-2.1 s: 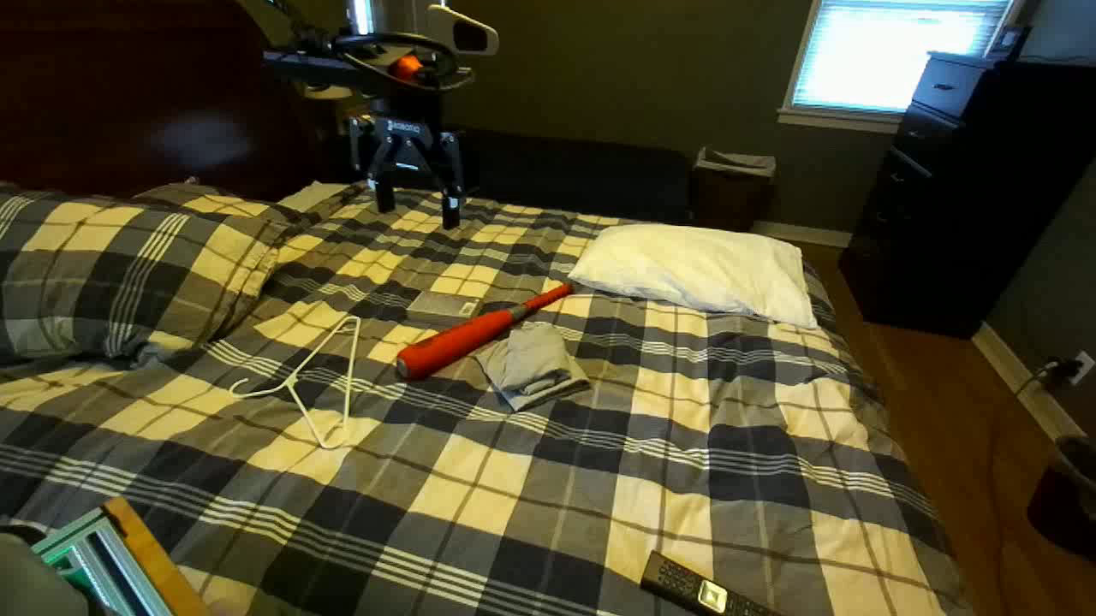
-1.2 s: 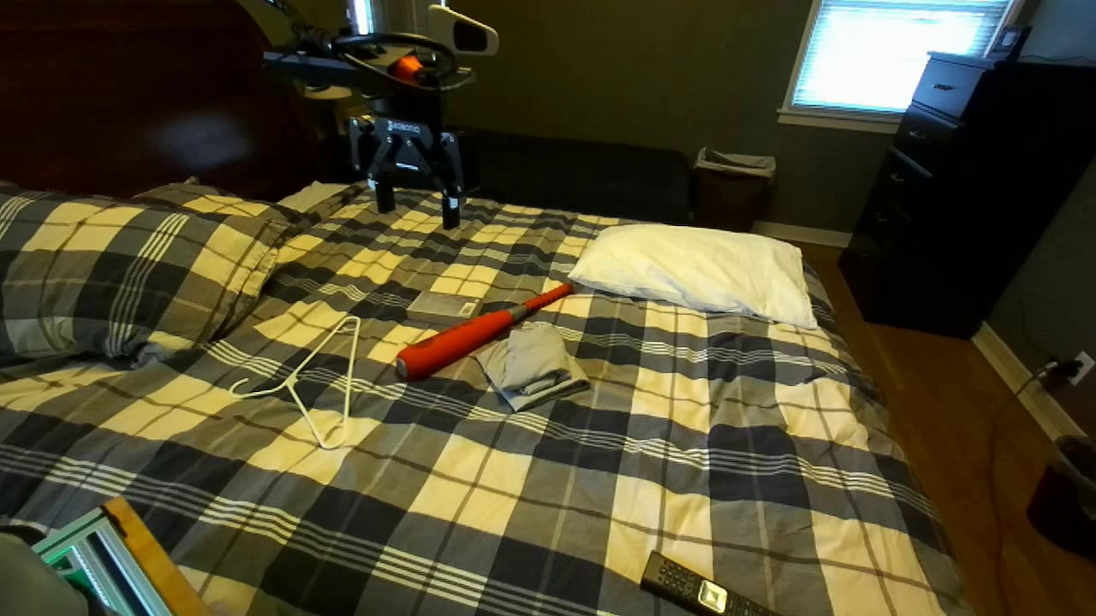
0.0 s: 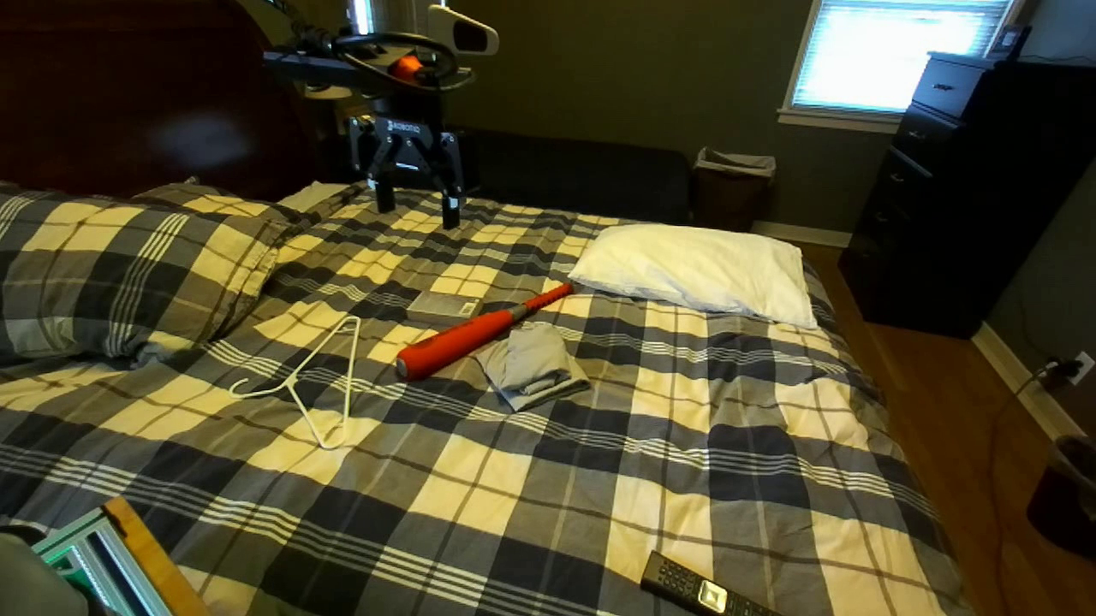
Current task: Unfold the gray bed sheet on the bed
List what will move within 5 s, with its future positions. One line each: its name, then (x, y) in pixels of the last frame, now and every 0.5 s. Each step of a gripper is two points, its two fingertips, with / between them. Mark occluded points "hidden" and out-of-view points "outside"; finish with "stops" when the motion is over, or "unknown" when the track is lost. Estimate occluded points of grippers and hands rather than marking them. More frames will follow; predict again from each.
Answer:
gripper: (452, 228)/(392, 214) (452, 228)/(392, 214) (447, 236)/(387, 222) (460, 289)/(408, 286) (472, 325)/(424, 319) (524, 343)/(479, 343) (531, 350)/(488, 347) (492, 361)/(451, 359) (491, 365)/(450, 363) (494, 359)/(455, 372) (505, 350)/(469, 367)

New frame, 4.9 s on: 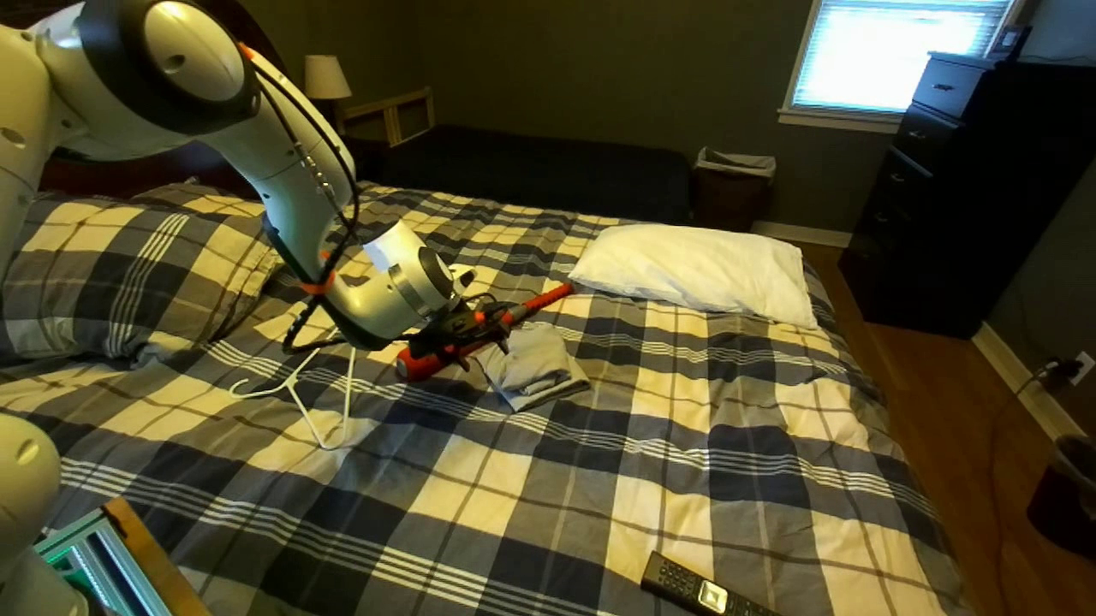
gripper: (504, 350)/(469, 367) (503, 346)/(469, 366) (491, 356)/(471, 370) (497, 357)/(476, 373) (500, 363)/(487, 373) (495, 359)/(493, 360) (509, 333)/(508, 334) (500, 335)/(498, 335) (472, 346)/(470, 346) (471, 349)/(466, 350) (502, 335)/(501, 335)

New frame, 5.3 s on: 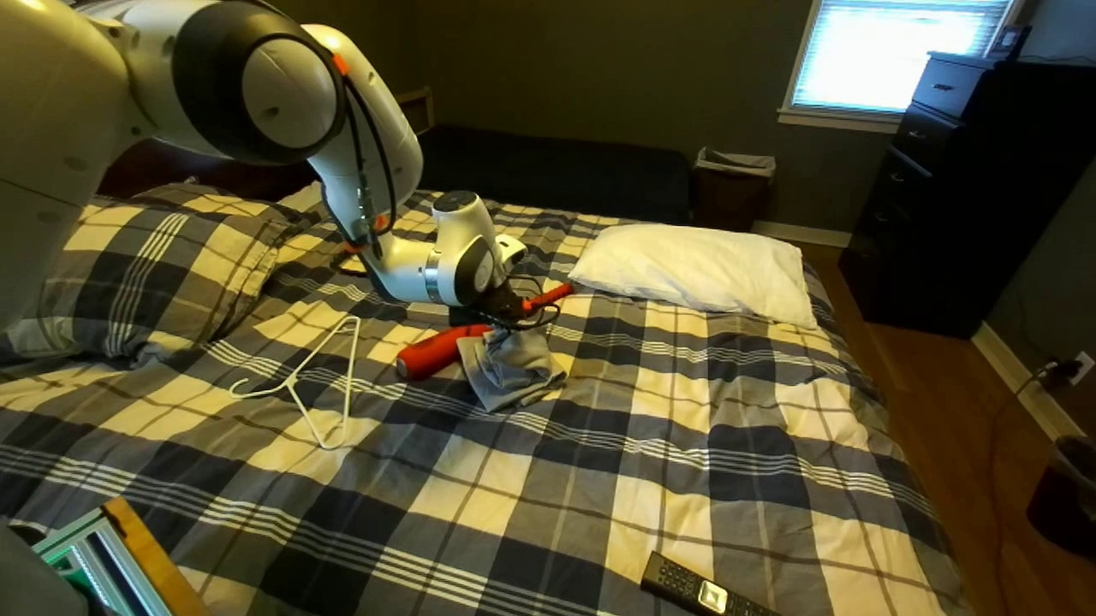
gray bed sheet: (510, 368) (519, 363) (528, 359) stops
gripper: (509, 331)/(508, 331) (554, 306)/(553, 306) (582, 300)/(579, 300) (614, 291)/(588, 289) (608, 296)/(571, 290) (554, 319)/(515, 316) (538, 313)/(499, 321) (544, 313)/(508, 328) (534, 314)/(500, 331) (525, 309)/(495, 330) (524, 320)/(503, 337)

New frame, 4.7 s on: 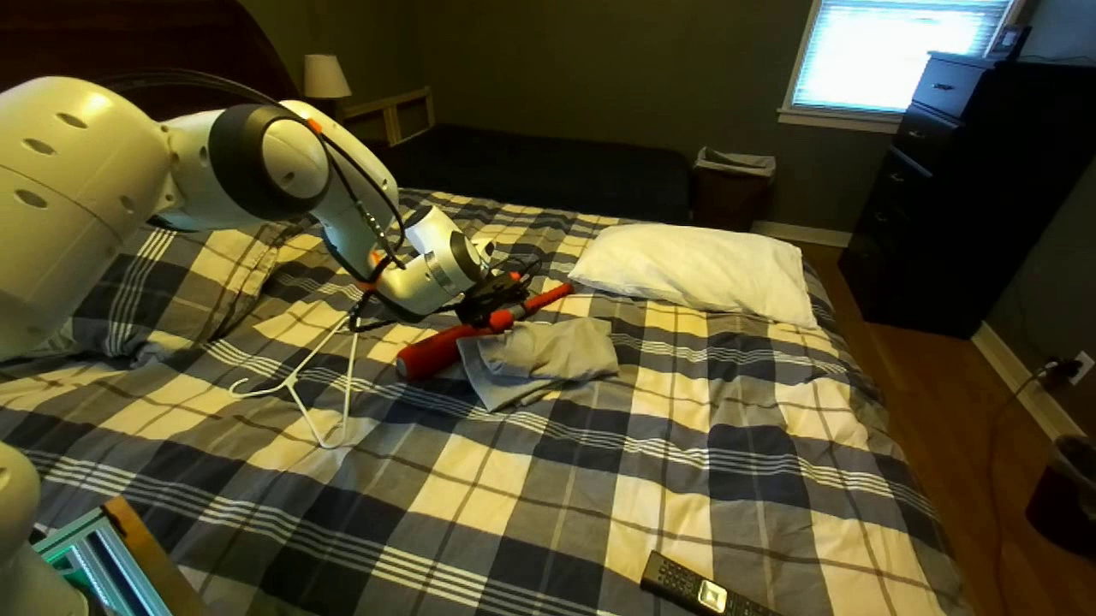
gray bed sheet: (536, 359) (536, 359) (536, 359) (536, 359) (539, 357) (544, 357) (547, 361) (561, 388) (570, 421) stops
gripper: (526, 311)/(498, 331) (524, 322)/(502, 339) (522, 325)/(509, 335) (530, 325)/(529, 326) (568, 303)/(567, 303) (575, 307)/(575, 307) (581, 314)/(581, 315) (593, 394)/(592, 395) (583, 420)/(568, 433) (594, 373)/(564, 392) (594, 376)/(563, 395)

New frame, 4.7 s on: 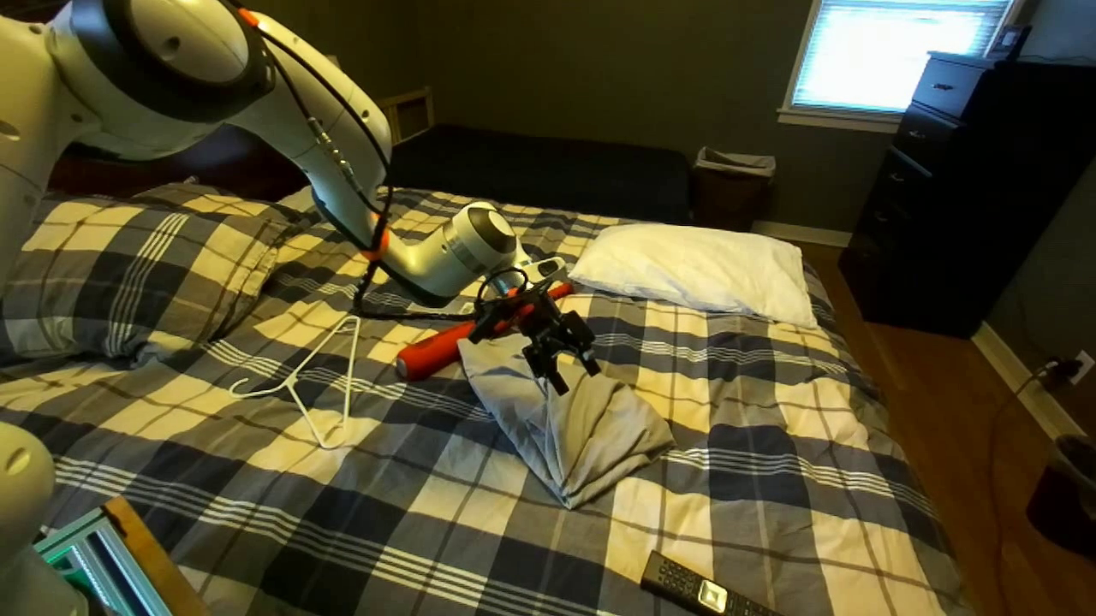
gripper: (596, 373)/(567, 392) (596, 387)/(560, 406) (583, 393)/(539, 406) (562, 381)/(514, 388) (589, 421)/(537, 424) (578, 437)/(528, 436) (582, 451)/(553, 449) (582, 461)/(553, 459) (569, 464)/(567, 464) (555, 412)/(554, 412) (527, 362)/(526, 362)

